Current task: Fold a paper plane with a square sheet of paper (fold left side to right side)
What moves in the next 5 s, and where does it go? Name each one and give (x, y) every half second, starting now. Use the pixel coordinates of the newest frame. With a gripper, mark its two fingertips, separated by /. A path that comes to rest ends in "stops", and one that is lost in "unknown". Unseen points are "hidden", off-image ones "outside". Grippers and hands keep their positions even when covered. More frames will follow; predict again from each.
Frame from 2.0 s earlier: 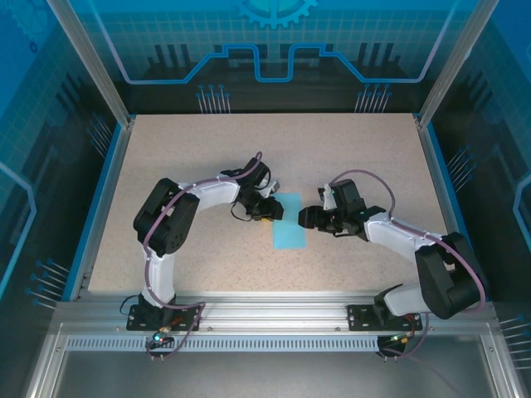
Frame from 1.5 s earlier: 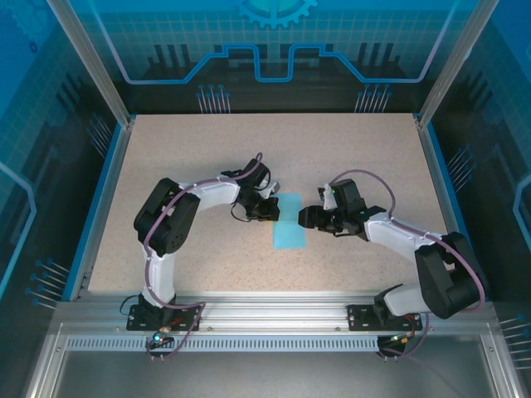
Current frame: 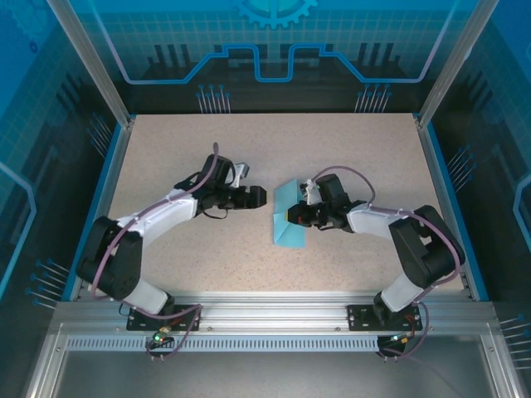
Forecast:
light blue paper sheet: (289, 215) (302, 180) (303, 157) (289, 153) (283, 153) (283, 156) (279, 165) (269, 183) (261, 201) (258, 212) (262, 212)
robot's left gripper: (246, 201)/(265, 199) (238, 183)/(256, 180) (254, 174)/(263, 175) (273, 174)/(280, 177) (275, 171)/(278, 175) (275, 173)/(276, 174) (272, 179)/(272, 179) (257, 199)/(257, 199) (249, 206)/(249, 206) (261, 221)/(261, 221) (269, 220)/(281, 220)
robot's right gripper: (286, 217)/(286, 217) (304, 188)/(305, 188) (307, 168)/(307, 168) (288, 169)/(288, 169) (286, 168)/(286, 167) (286, 167)/(286, 166) (296, 174)/(303, 169) (346, 189)/(373, 195) (352, 197)/(378, 207) (350, 201)/(376, 212) (346, 202)/(371, 213)

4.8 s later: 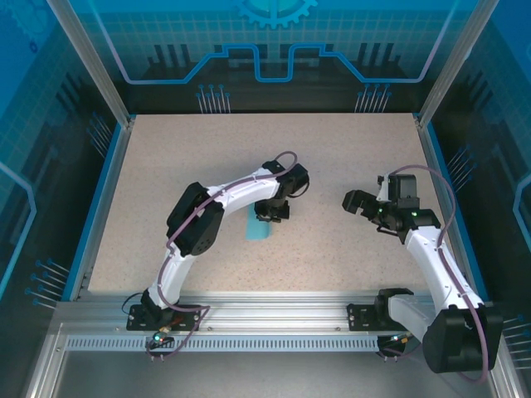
robot's left gripper: (265, 220)/(270, 221) (266, 210)/(287, 208) (233, 208)/(251, 199) (236, 213)/(251, 204) (239, 220)/(253, 211) (246, 221)/(258, 213) (248, 217)/(260, 209) stops
robot's right gripper: (348, 201)/(373, 212) (340, 205)/(363, 216) (300, 211)/(309, 213) (277, 201)/(277, 201) stops

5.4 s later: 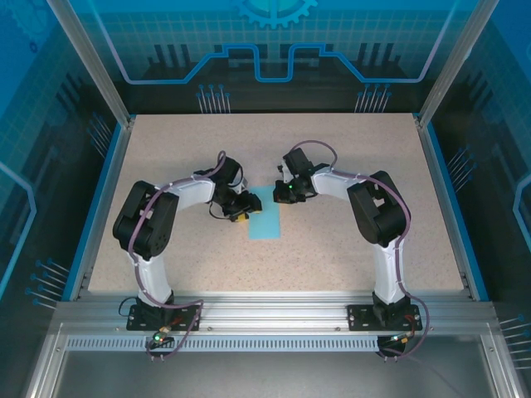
robot's left gripper: (248, 218)/(259, 213) (250, 224)/(262, 218) (246, 220)/(259, 215) (243, 217)/(257, 211) (244, 217)/(258, 211) (247, 215)/(261, 210) (247, 199)/(261, 194) (248, 197)/(261, 193) (249, 204)/(262, 199) (249, 215)/(262, 210) (251, 217)/(260, 212)
robot's right gripper: (276, 200)/(276, 200) (276, 200)/(276, 200) (275, 202)/(278, 202) (272, 217)/(274, 217) (276, 220)/(276, 220) stops

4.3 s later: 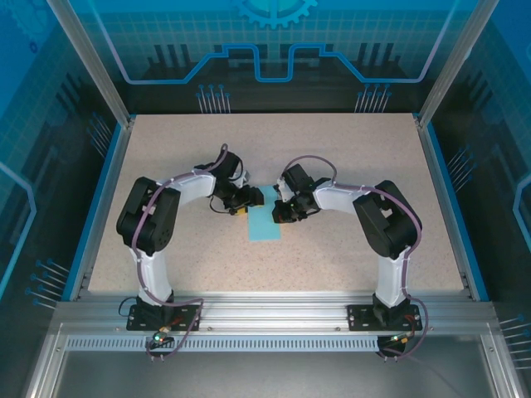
robot's left gripper: (248, 211)/(262, 206) (249, 218)/(262, 212) (255, 216)/(256, 215) (256, 216)/(256, 216) (257, 217)/(257, 217) (257, 216)/(257, 216) (244, 208)/(251, 204) (265, 194)/(268, 193) (269, 203)/(271, 202) stops
robot's right gripper: (276, 221)/(276, 221) (276, 221)/(276, 221) (280, 221)/(282, 220) (271, 235)/(288, 224) (260, 245)/(274, 229) (265, 235)/(266, 234) (263, 238)/(263, 238) (264, 236)/(264, 236) (264, 235)/(264, 235) (269, 225)/(270, 225) (275, 222)/(276, 221)

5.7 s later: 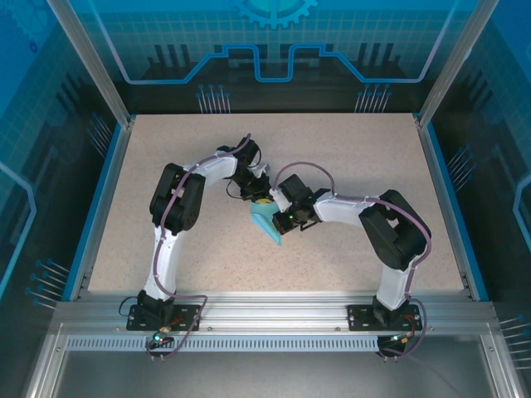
robot's left gripper: (269, 203)/(271, 202) (269, 203)/(271, 202) (269, 203)/(271, 202) (269, 203)/(272, 202) (263, 195)/(271, 193) (249, 201)/(252, 200) (263, 218)/(265, 216) (261, 222)/(264, 221) stops

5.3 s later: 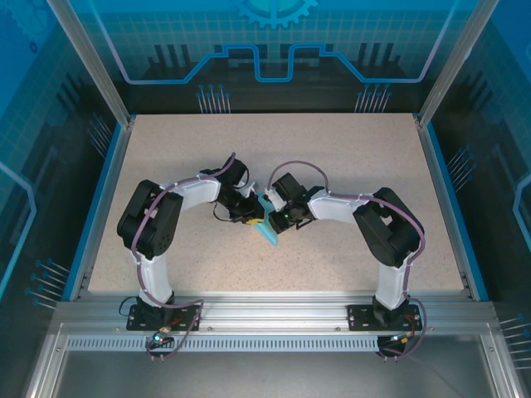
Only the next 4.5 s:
robot's right gripper: (274, 225)/(274, 225) (274, 225)/(274, 225) (272, 226)/(275, 224) (271, 222)/(274, 220) (268, 238)/(270, 238) (270, 243)/(271, 242) (270, 244)/(272, 244) (273, 247)/(274, 247) (268, 236)/(268, 236) (272, 242)/(272, 242)

